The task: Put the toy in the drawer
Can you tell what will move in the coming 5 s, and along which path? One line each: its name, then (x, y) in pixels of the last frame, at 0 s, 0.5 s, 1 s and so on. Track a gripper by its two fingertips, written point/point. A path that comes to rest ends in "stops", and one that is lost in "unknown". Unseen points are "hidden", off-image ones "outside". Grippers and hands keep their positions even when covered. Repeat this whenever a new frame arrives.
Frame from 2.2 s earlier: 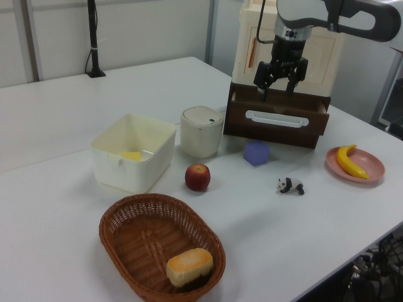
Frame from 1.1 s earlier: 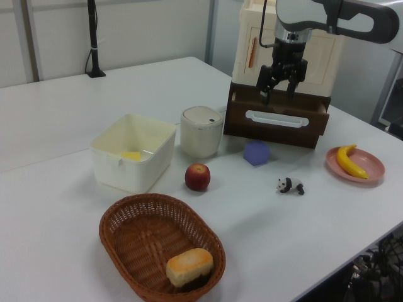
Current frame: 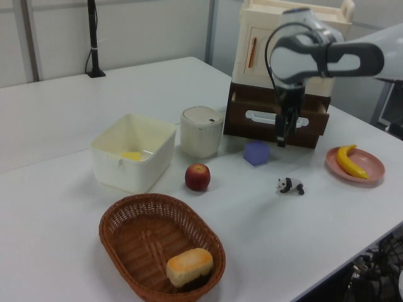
black and white panda toy: (290, 186) (290, 186) (290, 186) (290, 186) (291, 186) (289, 183) (276, 166) (261, 135) (258, 111) (276, 95) (286, 91)
gripper: (292, 131)/(282, 145) (298, 152)/(296, 167) (296, 163)/(297, 179) (291, 173)/(294, 189) (293, 183)/(295, 191) (293, 183)/(294, 189) (280, 164)/(279, 171) (264, 135)/(260, 140) (261, 111)/(256, 116) (283, 94)/(276, 97) (291, 89)/(282, 91)

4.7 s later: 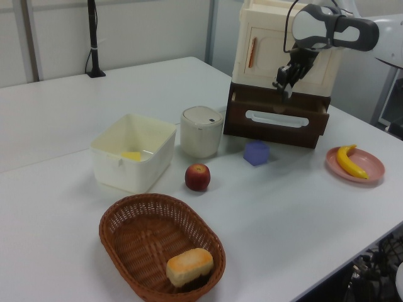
black and white panda toy: (284, 89) (286, 91) (288, 98) (288, 104) (284, 109) (282, 112) stops
gripper: (288, 89)/(280, 91) (291, 92)/(282, 94) (291, 100)/(283, 102) (292, 106)/(284, 108) (295, 106)/(285, 110) (299, 101)/(281, 109) (282, 92)/(262, 98) (277, 90)/(257, 97) (275, 97)/(251, 102) (287, 95)/(260, 98) (287, 94)/(262, 98)

